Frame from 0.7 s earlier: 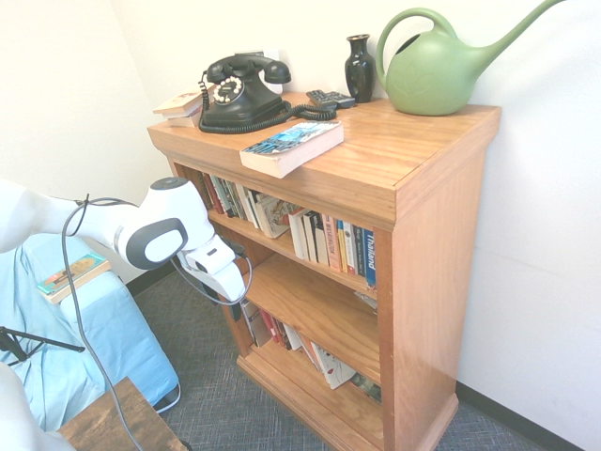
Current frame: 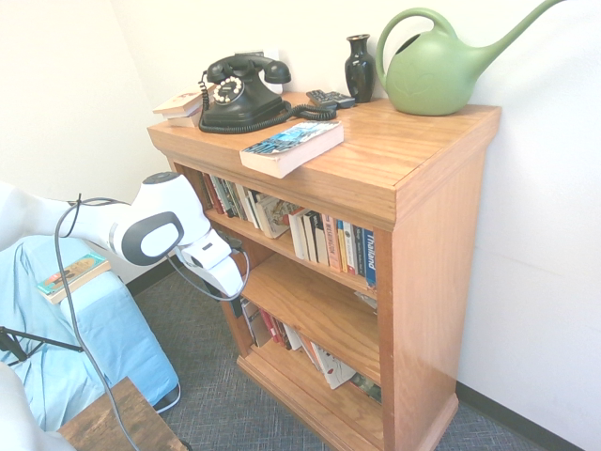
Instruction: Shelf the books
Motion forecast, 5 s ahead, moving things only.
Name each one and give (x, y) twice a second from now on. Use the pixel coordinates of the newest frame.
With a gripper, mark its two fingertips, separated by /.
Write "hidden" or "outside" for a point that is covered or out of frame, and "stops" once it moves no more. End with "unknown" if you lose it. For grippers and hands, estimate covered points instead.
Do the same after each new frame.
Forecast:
gripper: (236, 312)/(217, 298) (252, 294)/(236, 283) (249, 258)/(239, 257) (249, 215)/(245, 228) (252, 171)/(253, 199) (260, 154)/(266, 188) (258, 142)/(267, 179) (276, 134)/(286, 172) (273, 135)/(283, 173) (278, 145)/(285, 171) (279, 156)/(282, 168)

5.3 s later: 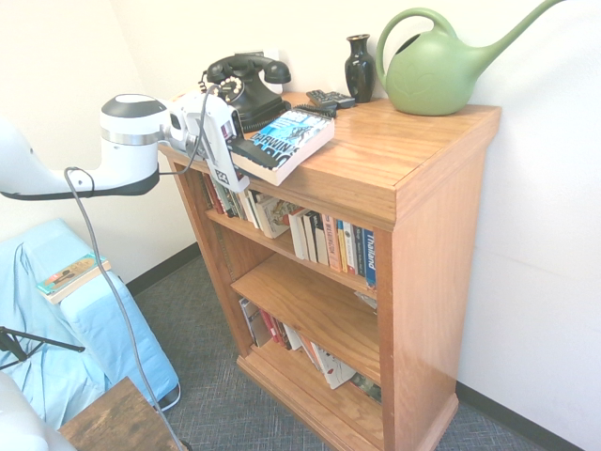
blue paperback book: (284, 146) (230, 181) (213, 237) (227, 252) (239, 251) (252, 241) (264, 231) (269, 226) (273, 218) (276, 214) (278, 213)
gripper: (273, 164)/(275, 172) (222, 218)/(222, 221) (205, 276)/(203, 275) (215, 290)/(211, 288) (229, 282)/(225, 280) (247, 266)/(242, 265) (258, 260)/(254, 259) (264, 252)/(260, 251) (271, 240)/(267, 239) (272, 234)/(268, 233) (274, 232)/(270, 230)

